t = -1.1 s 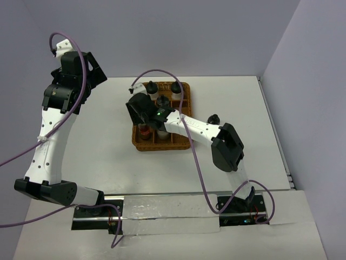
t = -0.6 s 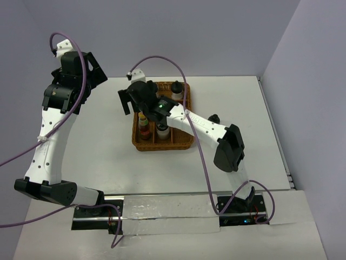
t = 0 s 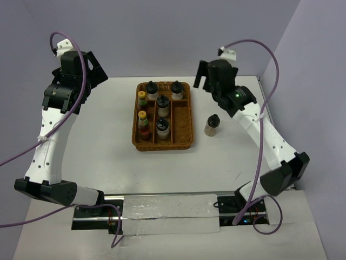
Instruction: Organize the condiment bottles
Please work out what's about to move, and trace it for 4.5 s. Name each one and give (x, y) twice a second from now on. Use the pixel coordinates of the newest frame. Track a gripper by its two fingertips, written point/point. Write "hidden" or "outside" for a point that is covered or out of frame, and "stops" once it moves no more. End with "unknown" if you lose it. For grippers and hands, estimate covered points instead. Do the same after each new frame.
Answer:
black-capped brown spice bottle: (212, 125) (212, 125) (212, 125) (212, 125) (210, 112) (184, 107) (181, 116) (181, 119) stops
robot's right gripper: (199, 79)/(219, 83) (212, 112)/(230, 117) (206, 119)/(224, 123) (207, 121)/(220, 124) (207, 113)/(220, 115) (176, 96)/(189, 96) (175, 113)/(188, 112) (176, 115)/(189, 114) (174, 102)/(192, 101) (229, 88)/(248, 98)

